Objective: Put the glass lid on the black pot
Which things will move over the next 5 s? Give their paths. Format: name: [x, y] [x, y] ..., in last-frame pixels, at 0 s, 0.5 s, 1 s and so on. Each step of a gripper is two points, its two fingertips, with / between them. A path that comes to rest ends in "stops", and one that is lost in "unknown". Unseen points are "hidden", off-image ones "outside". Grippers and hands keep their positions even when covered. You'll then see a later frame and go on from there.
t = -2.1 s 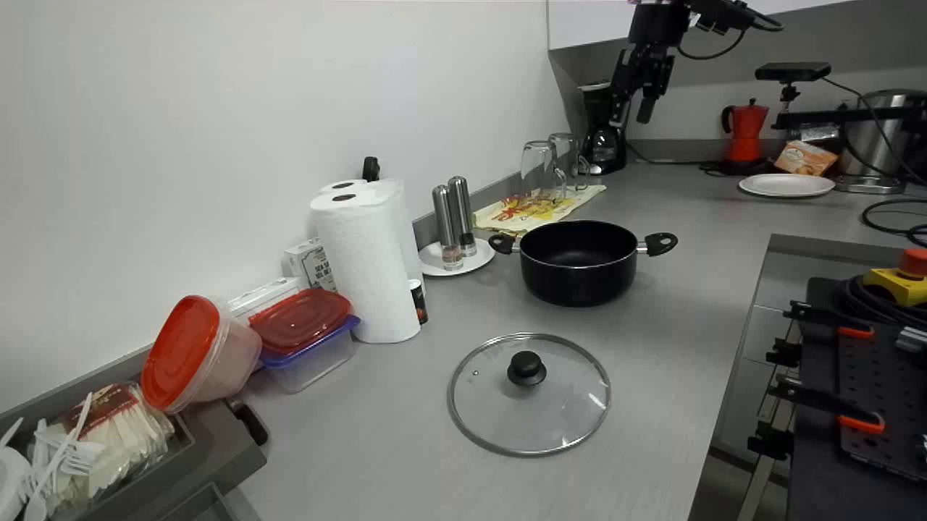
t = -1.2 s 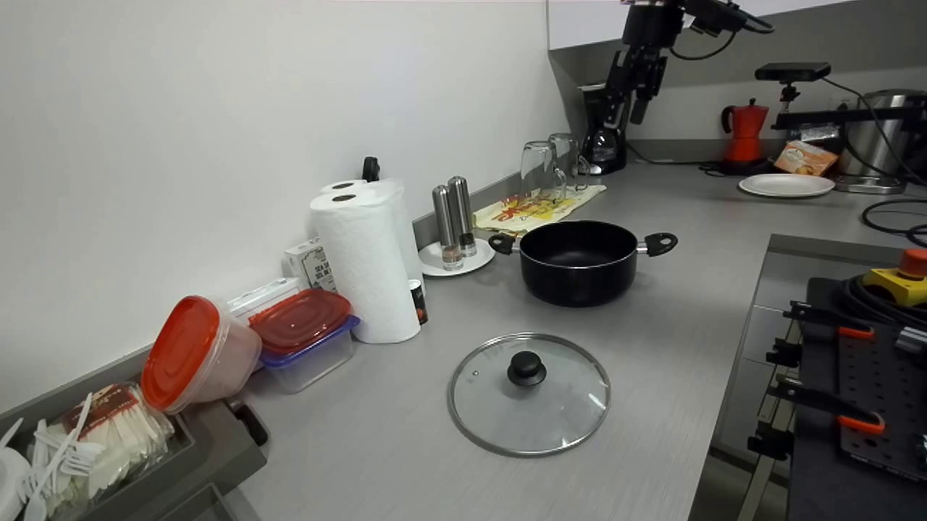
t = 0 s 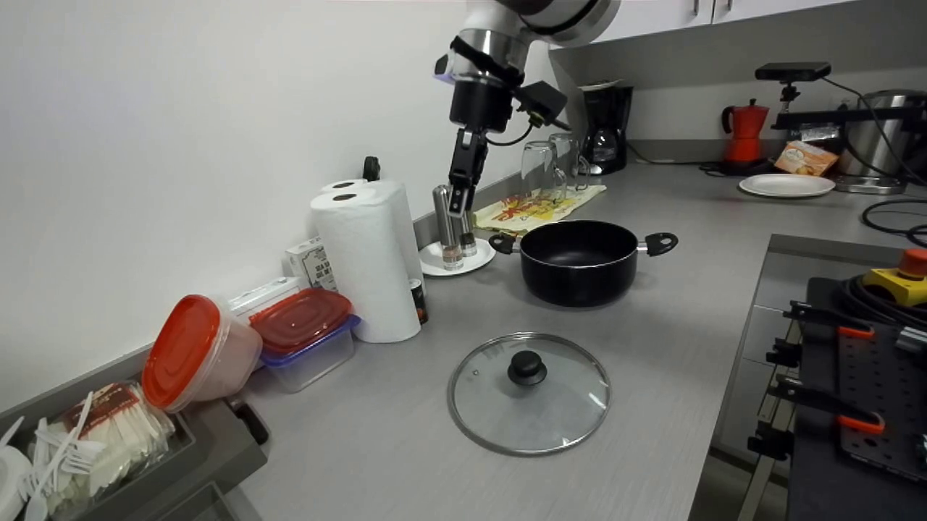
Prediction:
gripper: [464, 211]/[455, 219] [487, 277]/[489, 288] [537, 337]/[569, 360] [524, 336]/[566, 367] [501, 323]/[538, 357] [483, 328]/[518, 364] [480, 339]/[515, 374] [484, 340]/[519, 374] [499, 344]/[535, 376] [508, 355]/[535, 376] [509, 354]/[529, 371]

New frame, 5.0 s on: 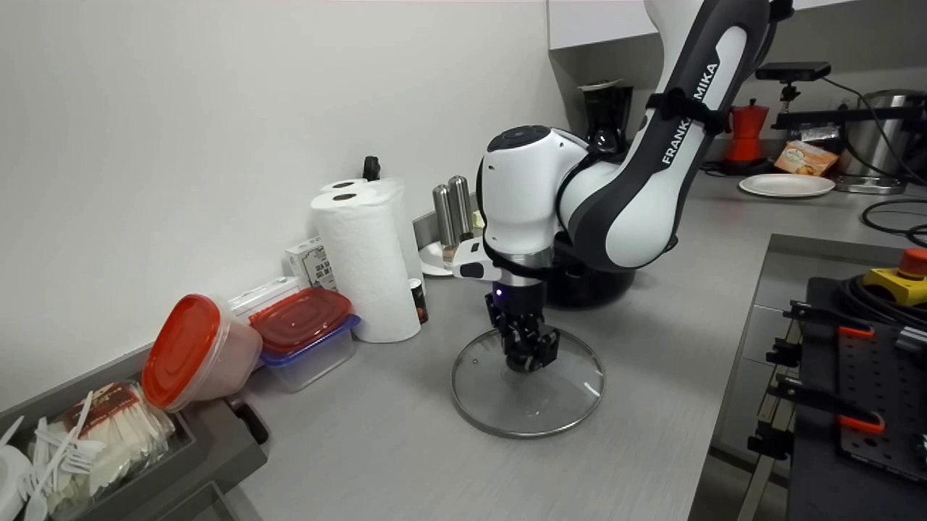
glass lid with black knob: [527, 378] [504, 347] [471, 292] [471, 251] [482, 216] [506, 187] [529, 159] [552, 150] [576, 177] [583, 198] [578, 210]
gripper: [509, 354]/[529, 371] [491, 326]/[507, 341] [459, 269]/[469, 283] [452, 224]/[459, 237] [475, 196]/[480, 208] [499, 161]/[502, 171] [521, 131]/[523, 140] [549, 126]/[550, 135] [578, 159]/[577, 169] [578, 180]/[576, 191] [574, 192]/[571, 203]

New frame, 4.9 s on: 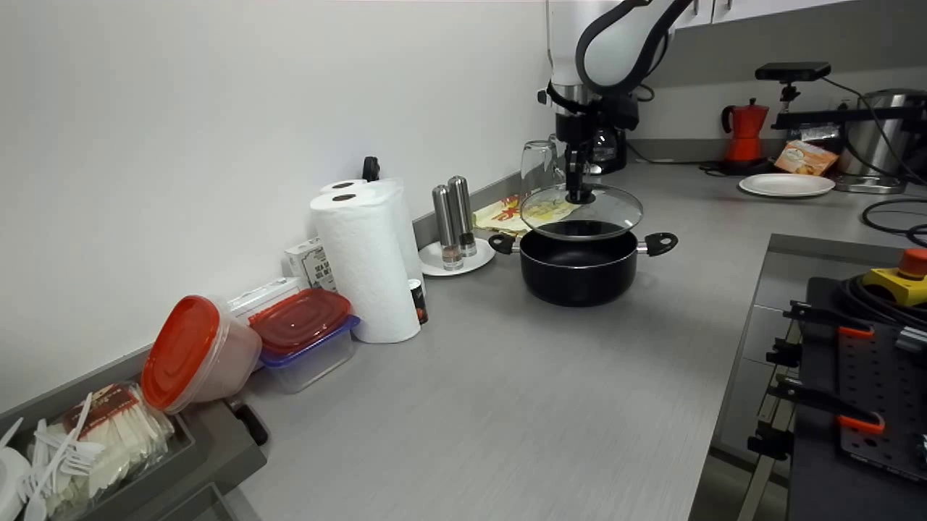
glass lid with black knob: [581, 210] [570, 213] [567, 217] [572, 221] [576, 225] [580, 229] [582, 231] [584, 233] stops
gripper: [576, 191]/[574, 202] [564, 194]/[561, 205] [561, 200]/[557, 210] [566, 203]/[564, 213] [569, 208]/[567, 218] [574, 210]/[572, 219] [575, 211]/[573, 221] [577, 214]/[575, 224] stops

